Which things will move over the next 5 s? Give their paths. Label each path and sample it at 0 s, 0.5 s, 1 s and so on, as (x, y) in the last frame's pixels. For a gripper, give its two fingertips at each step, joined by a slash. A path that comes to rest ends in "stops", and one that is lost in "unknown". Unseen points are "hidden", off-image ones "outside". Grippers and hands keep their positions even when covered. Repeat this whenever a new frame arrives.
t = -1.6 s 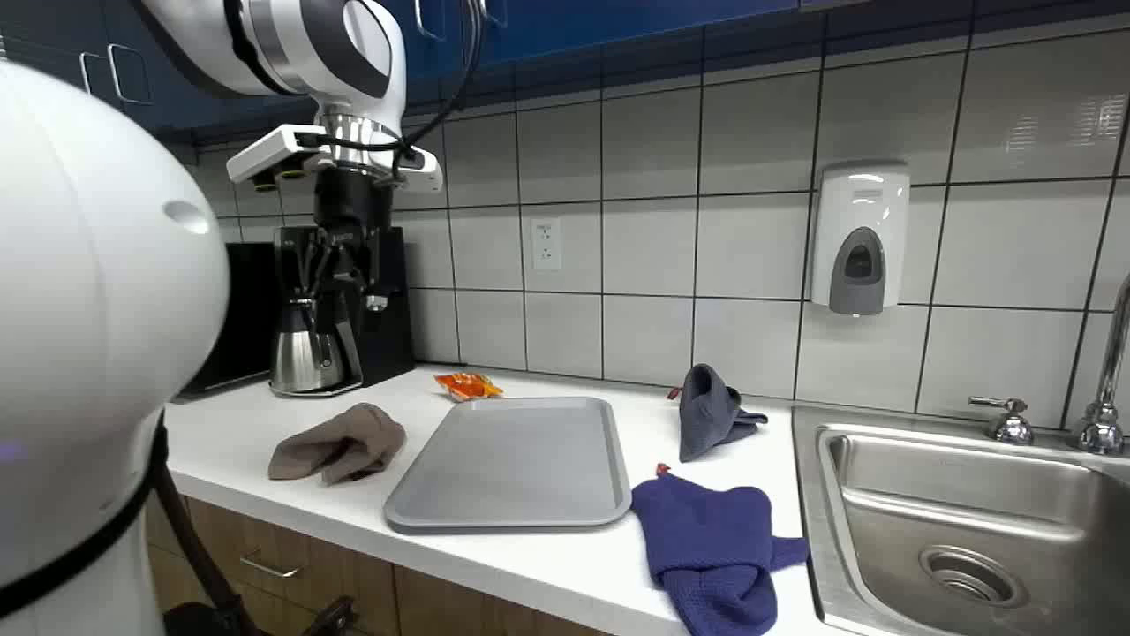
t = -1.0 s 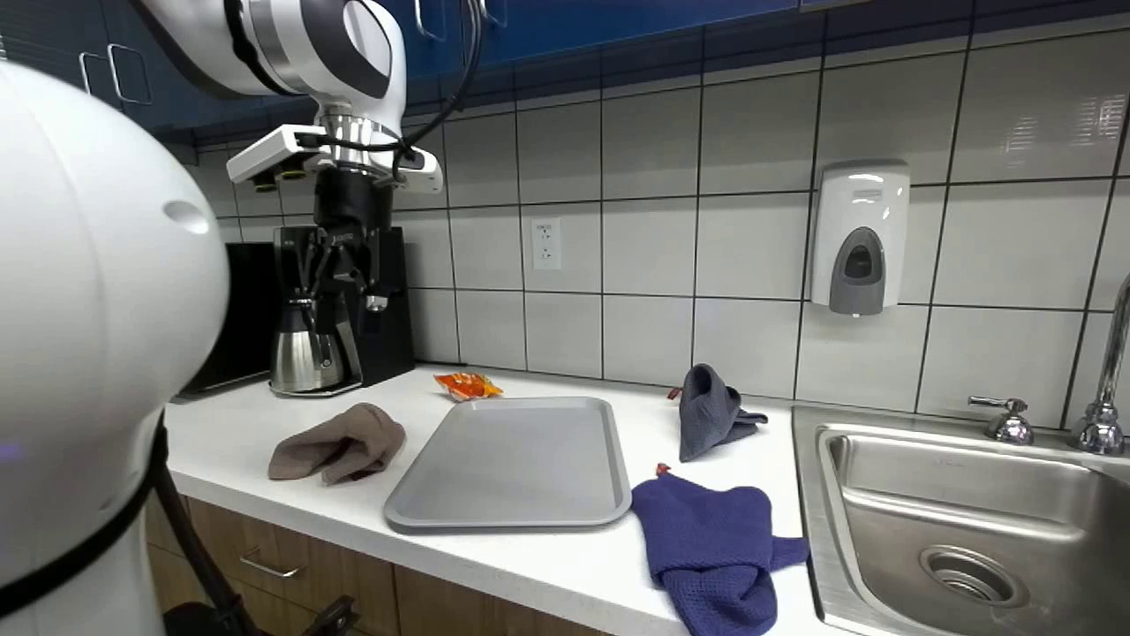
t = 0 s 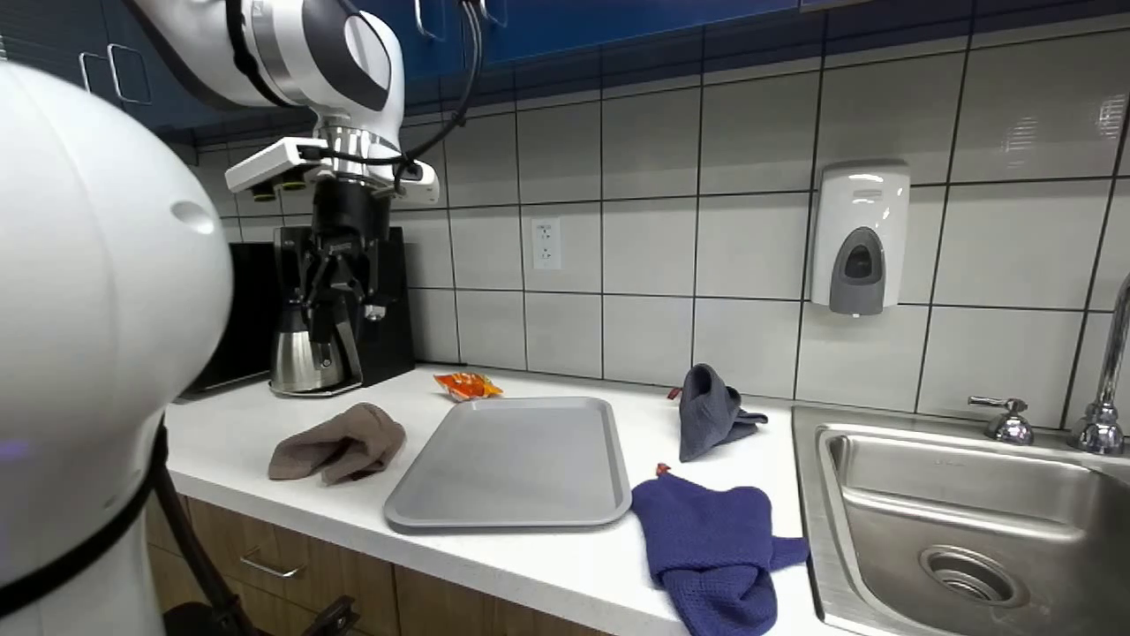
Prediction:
gripper: (371, 343)/(323, 342) (380, 363)/(330, 358) (377, 386)/(325, 376) (372, 405)/(320, 393) (369, 421)/(318, 408) (372, 425)/(320, 415) (373, 424)/(319, 418) (375, 424)/(320, 420) (383, 428)/(329, 428) (390, 439)/(340, 439) (374, 445)/(353, 445)

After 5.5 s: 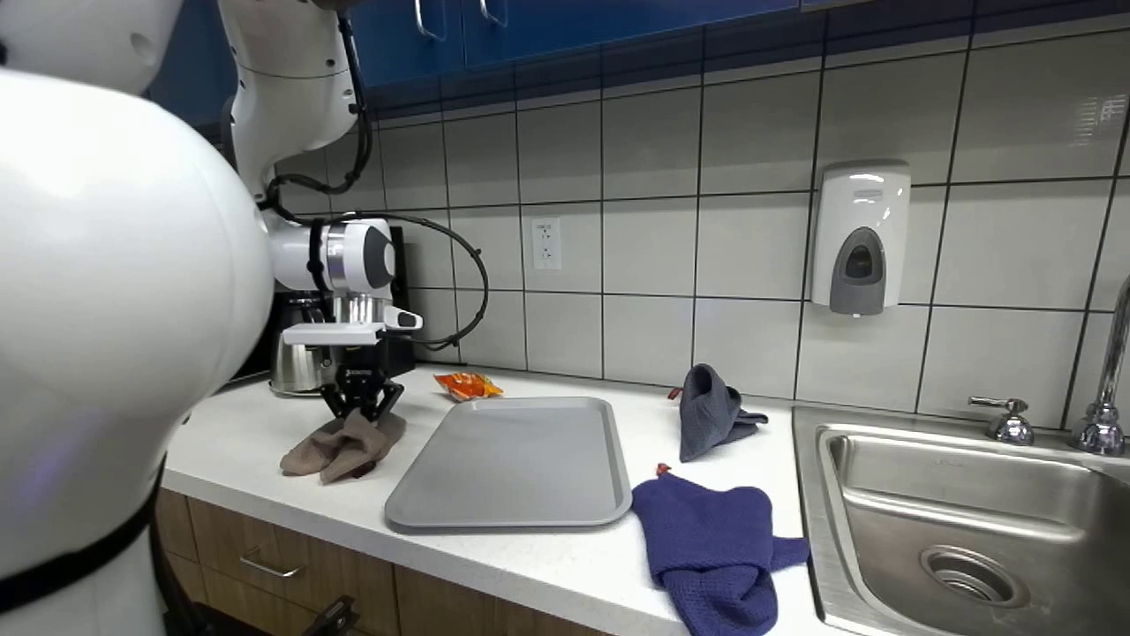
brown cloth: (344, 445) (353, 435) (372, 406) (397, 365) (444, 346) (470, 359) (476, 381) (479, 399) (474, 412) (470, 423) (466, 433)
gripper: (366, 444)/(359, 444) (366, 424)/(360, 424) (374, 385)/(368, 385) (401, 341)/(394, 341) (448, 320)/(442, 320) (471, 334)/(465, 333) (476, 359)/(471, 359) (478, 378)/(473, 378) (474, 396)/(469, 395) (481, 400)/(456, 398) (482, 381)/(435, 378)

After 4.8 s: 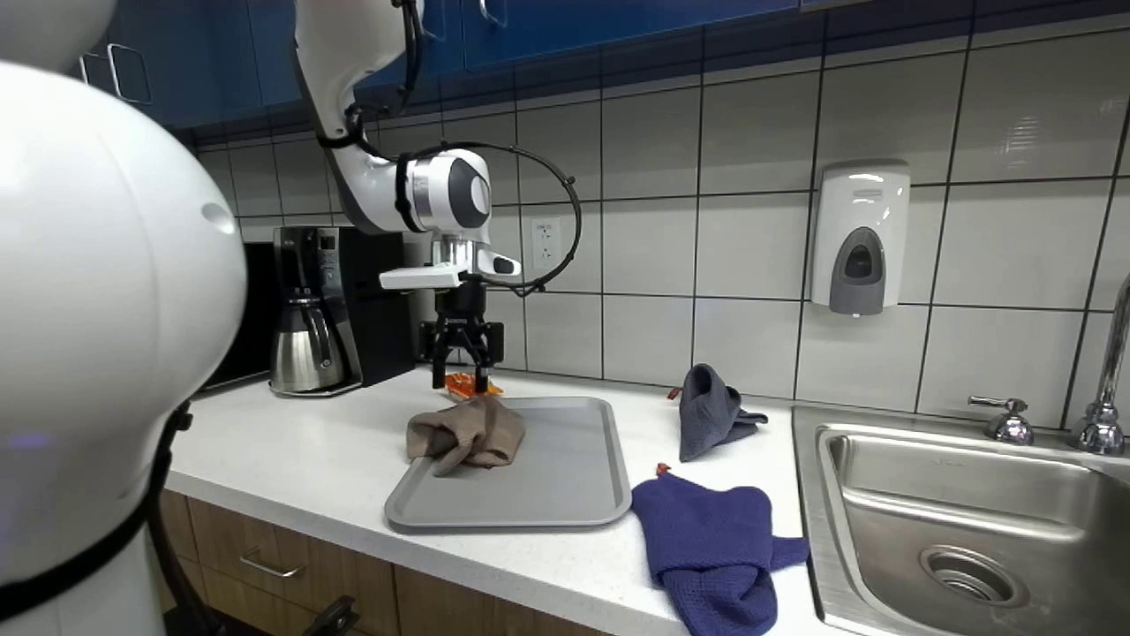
gripper: (481, 392)/(441, 389) (480, 367)/(433, 367) (474, 362)/(428, 363) (486, 364)/(439, 364) (546, 366)/(486, 366) (599, 374)/(528, 372) (599, 375)/(529, 372) (603, 377)/(532, 375) (658, 394)/(580, 389) (702, 435)/(620, 427) (718, 480)/(637, 473)

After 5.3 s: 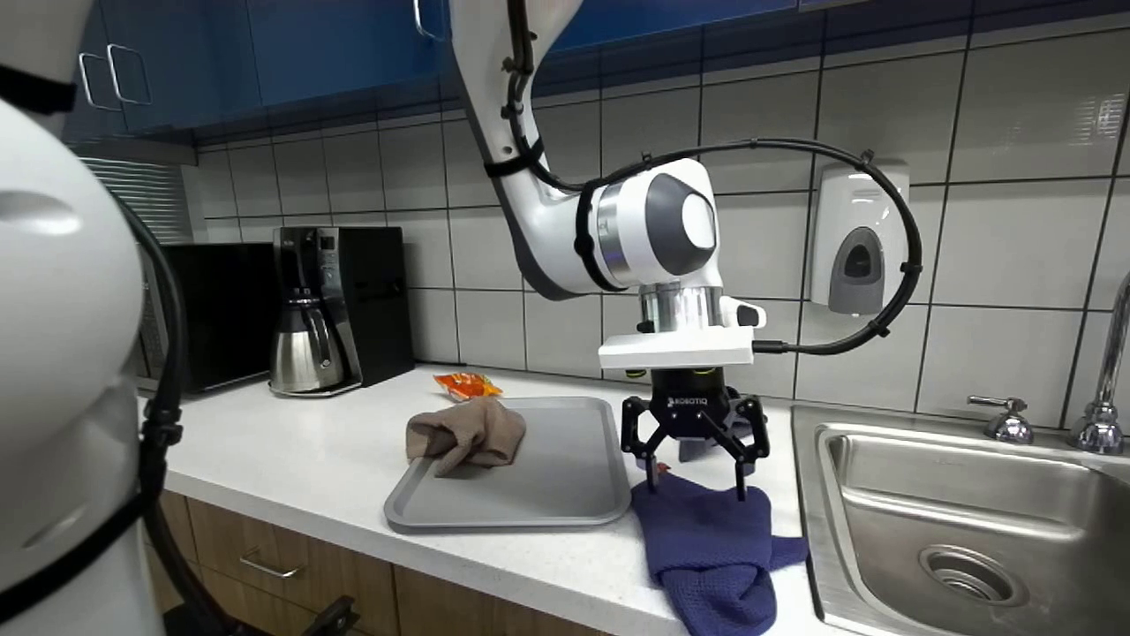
purple-blue cloth: (712, 549) (712, 549) (712, 551) (718, 554) (728, 559) (740, 559) (751, 534) (744, 496) (712, 445) (677, 416) (641, 397)
gripper: (740, 499)/(657, 495) (755, 524)/(671, 520) (756, 545)/(670, 540) (742, 555)/(684, 551) (718, 556)/(710, 555) (727, 551)/(721, 551) (747, 499)/(741, 499) (746, 443)/(741, 443) (719, 387)/(713, 387) (684, 358)/(679, 358) (652, 335)/(648, 336)

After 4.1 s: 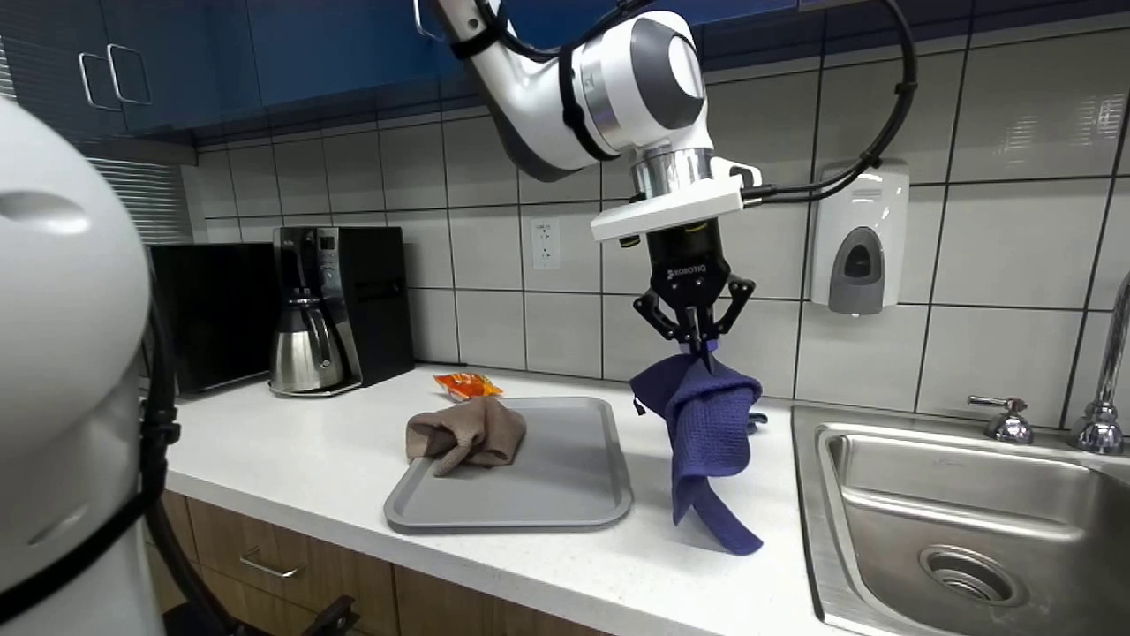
purple-blue cloth: (703, 431) (667, 411) (632, 391) (596, 373) (563, 384) (535, 415) (519, 438) (507, 448) (507, 456) (507, 463) (512, 464)
gripper: (710, 375)/(704, 375) (675, 354)/(671, 354) (643, 330)/(639, 331) (606, 321)/(602, 321) (569, 329)/(565, 330) (546, 358)/(542, 358) (526, 380)/(521, 380) (514, 393)/(510, 393) (519, 404)/(516, 405) (526, 418)/(523, 419) (548, 417)/(519, 419)

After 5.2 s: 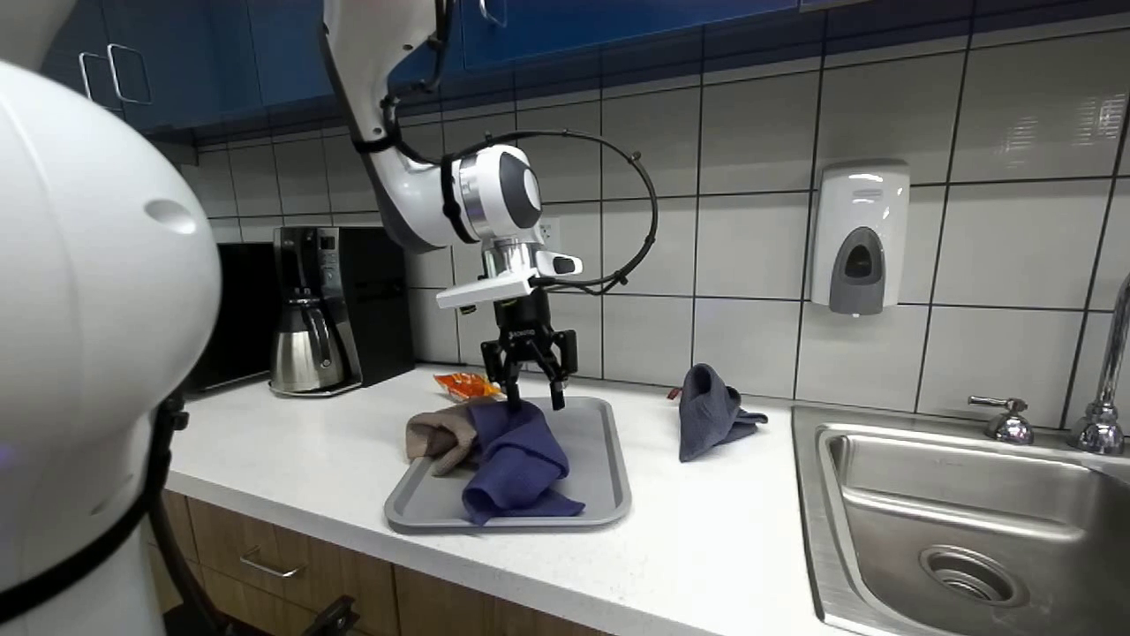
gripper: (559, 409)/(518, 411) (582, 388)/(528, 392) (615, 381)/(561, 383) (660, 377)/(603, 378) (684, 371)/(628, 371) (707, 378)/(652, 379) (736, 376)/(681, 379) (745, 380)/(693, 383) (750, 386)/(699, 389) (748, 396)/(699, 399) (742, 406)/(704, 408)

